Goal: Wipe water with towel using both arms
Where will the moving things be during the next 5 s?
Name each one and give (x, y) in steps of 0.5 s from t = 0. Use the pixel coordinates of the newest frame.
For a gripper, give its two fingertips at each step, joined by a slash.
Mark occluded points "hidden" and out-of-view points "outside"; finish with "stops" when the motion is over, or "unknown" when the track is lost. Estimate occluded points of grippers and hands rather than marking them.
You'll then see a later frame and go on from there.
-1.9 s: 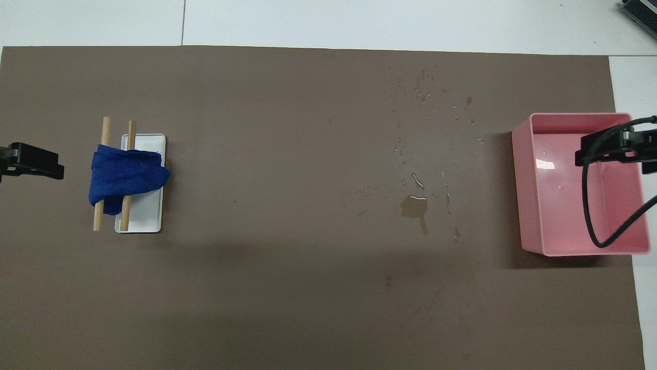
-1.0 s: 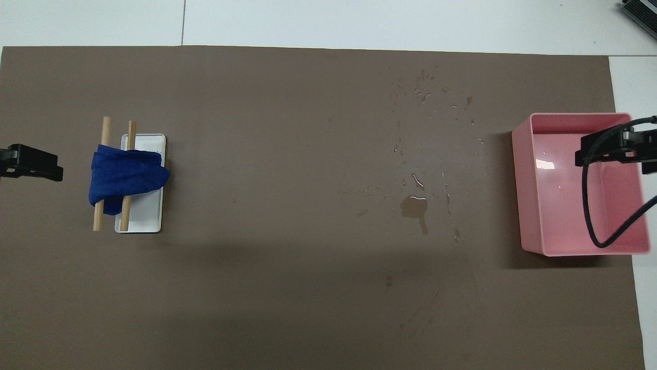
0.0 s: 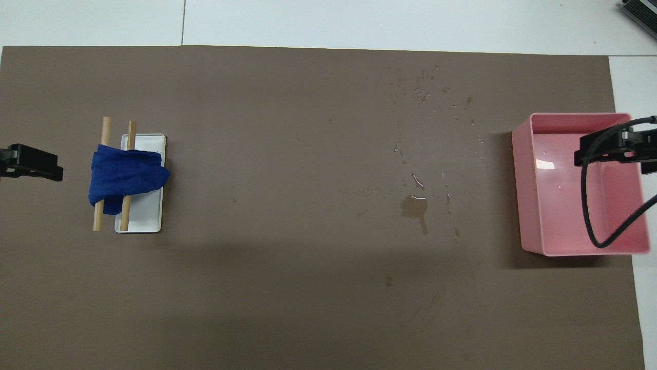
robot's left gripper: (53, 174)/outside (53, 174)/outside (50, 171)/outside (76, 166)/(24, 177) (113, 157)/(66, 164) (130, 162)/(86, 167) (135, 165)/(91, 168) (113, 167)/(93, 168) (101, 167)/(97, 168) (97, 171)/(93, 172) (88, 170)/(84, 171)

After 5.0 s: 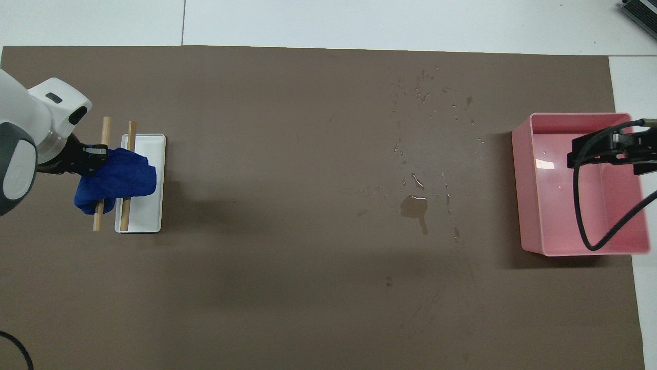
blue towel: (114, 179) (115, 182) (121, 193) (178, 200) (236, 185) (286, 174) (312, 163) (325, 168) (330, 169) (332, 165) (367, 162)
robot's left gripper: (88, 170)/(84, 171) (93, 174)/(89, 175) (88, 182)/(84, 185) (151, 190)/(149, 195) (202, 171)/(202, 176) (281, 175)/(282, 180) (287, 154)/(289, 158) (313, 164)/(315, 168) (313, 164)/(316, 168) (306, 153)/(318, 176) (255, 134)/(272, 190)
robot's right gripper: (635, 167)/(572, 161) (637, 169)/(574, 163) (635, 171)/(572, 164) (560, 187)/(509, 159) (448, 205)/(414, 156) (361, 208)/(337, 154) (356, 202)/(336, 149) (340, 192)/(326, 143) (331, 177)/(326, 161) (333, 169)/(331, 164) (365, 155)/(364, 150)

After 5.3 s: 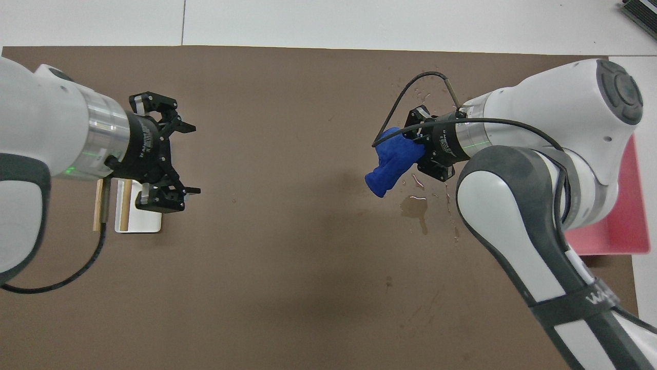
blue towel: (395, 160) (418, 163) (411, 165) (413, 183) (416, 199) (420, 216) (426, 227) (436, 228) (444, 223) (452, 217) (479, 207)
robot's left gripper: (190, 131)/(196, 188) (108, 125)/(87, 179) (61, 149)/(14, 184) (44, 174)/outside (53, 175)/outside (56, 162)/outside (80, 150)/(30, 163) (96, 158)/(44, 165) (96, 170)/(44, 177) (93, 170)/(40, 177) (88, 171)/(33, 179)
robot's right gripper: (400, 155)/(398, 151) (425, 155)/(422, 152) (418, 162)/(416, 159) (421, 186)/(418, 183) (426, 203)/(422, 201) (431, 219)/(427, 218) (436, 228)/(433, 228) (445, 228)/(442, 229) (451, 223)/(448, 224) (462, 217)/(458, 217) (477, 205)/(473, 205)

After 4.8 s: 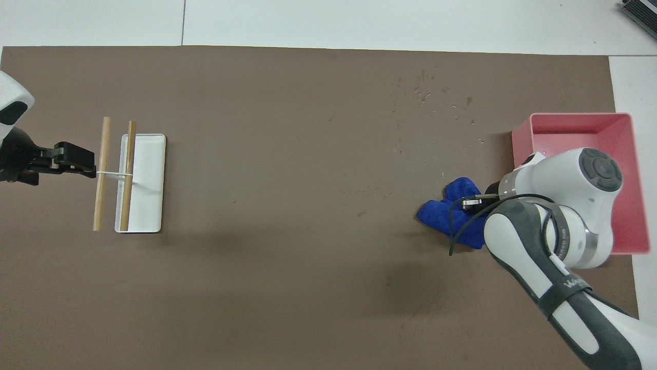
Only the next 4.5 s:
blue towel: (458, 212) (520, 198) (576, 195) (582, 195) (569, 202) stops
robot's left gripper: (88, 171)/(34, 178) (88, 172)/(34, 179) (88, 172)/(34, 179) (88, 172)/(34, 180) (85, 171)/(30, 179) (85, 172)/(30, 180) (84, 172)/(29, 180) (83, 172)/(28, 180) (83, 175)/(28, 183) (70, 180)/(11, 188)
robot's right gripper: (468, 211)/(464, 210) (528, 195)/(523, 195) (606, 191)/(601, 190) (586, 190)/(582, 189) (594, 194)/(574, 191) (637, 180)/(589, 169) (618, 169)/(563, 151) (623, 177)/(564, 160) (627, 175)/(567, 165) (626, 176)/(566, 166)

